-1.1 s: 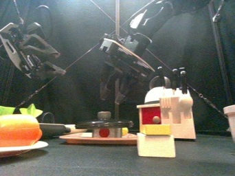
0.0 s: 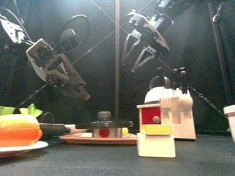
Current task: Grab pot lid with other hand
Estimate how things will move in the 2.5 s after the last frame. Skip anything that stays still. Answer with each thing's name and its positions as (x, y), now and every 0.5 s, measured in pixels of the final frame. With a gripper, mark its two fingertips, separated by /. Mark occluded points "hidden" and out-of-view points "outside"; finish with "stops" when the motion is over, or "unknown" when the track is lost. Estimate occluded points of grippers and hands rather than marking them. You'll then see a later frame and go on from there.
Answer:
robot's left gripper: (87, 89)/(79, 77) (104, 104)/(97, 94) (110, 112)/(105, 106) (110, 112)/(105, 107) (109, 113)/(104, 110) (109, 112)/(105, 109)
robot's right gripper: (121, 58)/(133, 67) (129, 61)/(141, 70) (130, 64)/(142, 72) stops

